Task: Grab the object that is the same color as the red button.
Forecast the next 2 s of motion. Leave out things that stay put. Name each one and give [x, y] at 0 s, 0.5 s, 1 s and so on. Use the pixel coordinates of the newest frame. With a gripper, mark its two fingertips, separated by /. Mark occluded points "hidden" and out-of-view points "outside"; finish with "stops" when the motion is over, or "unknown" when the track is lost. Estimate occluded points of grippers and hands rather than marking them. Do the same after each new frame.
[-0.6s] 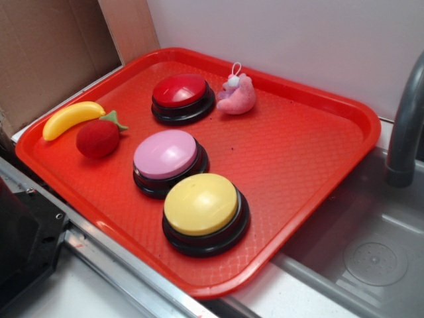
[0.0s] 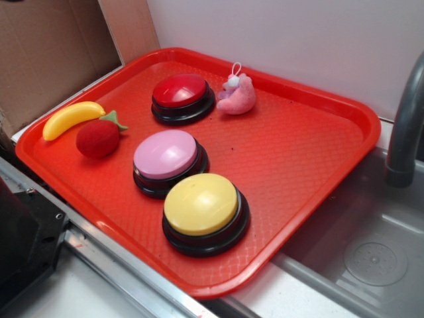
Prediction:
robot's right gripper: outside [12, 58]/[64, 45] [46, 106]/[94, 94] [83, 142]/[126, 131] [91, 148]/[128, 137]

